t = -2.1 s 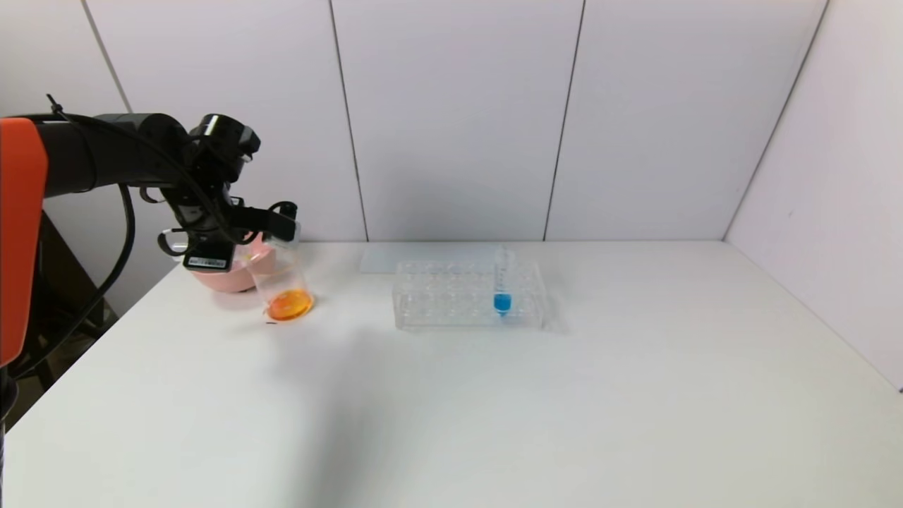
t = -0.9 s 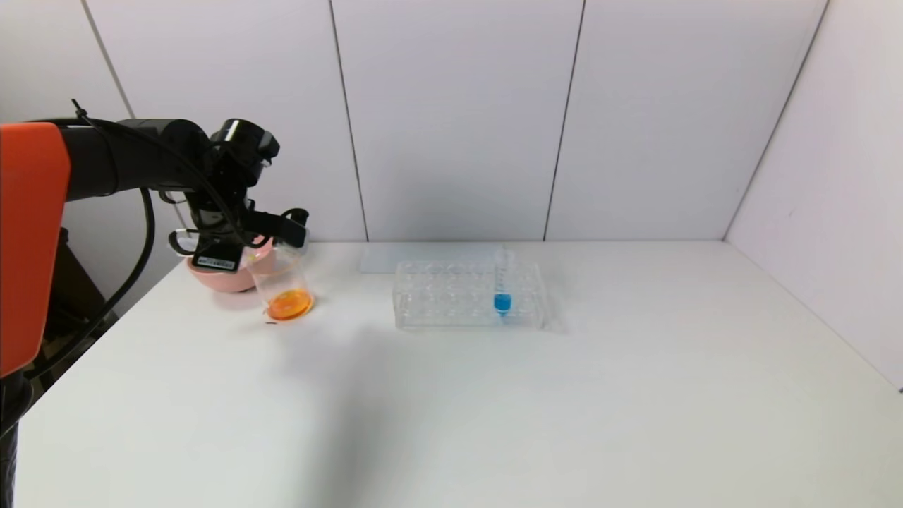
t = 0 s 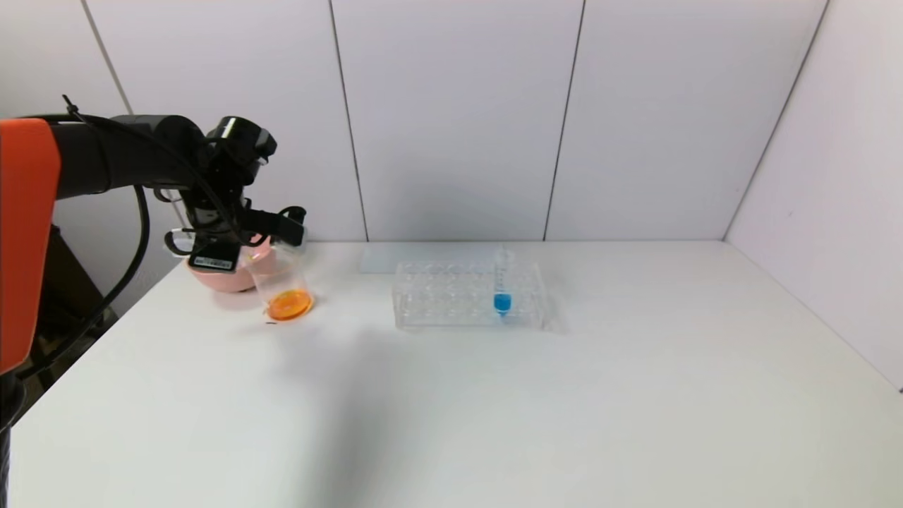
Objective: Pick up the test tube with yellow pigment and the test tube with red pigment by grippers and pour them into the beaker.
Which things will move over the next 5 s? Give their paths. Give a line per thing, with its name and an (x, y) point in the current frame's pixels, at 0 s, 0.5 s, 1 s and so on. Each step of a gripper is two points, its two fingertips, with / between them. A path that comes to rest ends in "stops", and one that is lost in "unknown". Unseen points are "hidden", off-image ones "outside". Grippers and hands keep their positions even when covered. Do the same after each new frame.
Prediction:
clear emptied test tube with yellow residue: (226, 241) (189, 261) (185, 255) (192, 249) (201, 229) (211, 202) (230, 206) (240, 225) (241, 242) stops
robot's left gripper: (229, 245)/(225, 258) (202, 252)/(203, 266) (201, 243)/(205, 257) (199, 240)/(205, 253) (205, 213)/(216, 222) (209, 182)/(224, 186) (222, 179)/(236, 178) (223, 205)/(236, 203) (228, 222)/(240, 220) stops

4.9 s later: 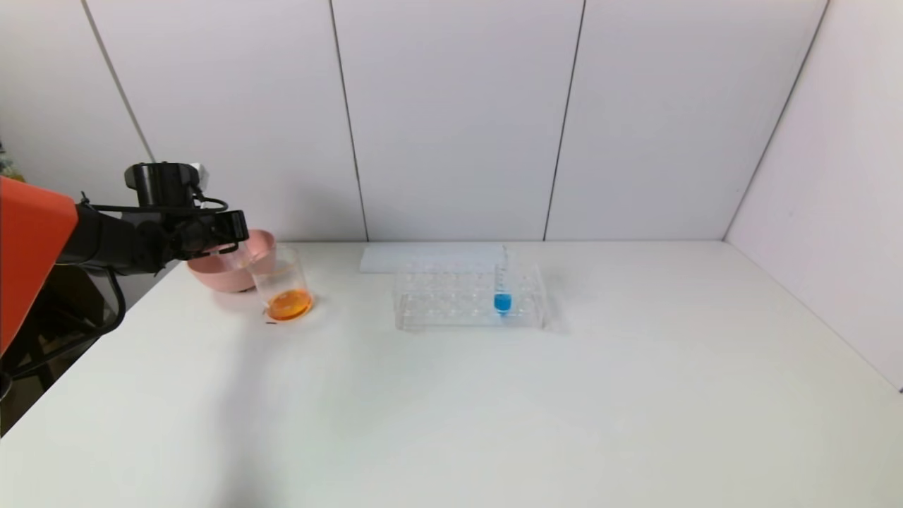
robot's left gripper: (226, 228)/(238, 225) (223, 228)/(236, 226) (211, 229)/(243, 224) (199, 229)/(252, 220) (192, 216)/(248, 207) (196, 199)/(255, 192) (200, 194)/(265, 192) (161, 193)/(239, 197) (67, 202)/(166, 212) outside/(31, 279) outside

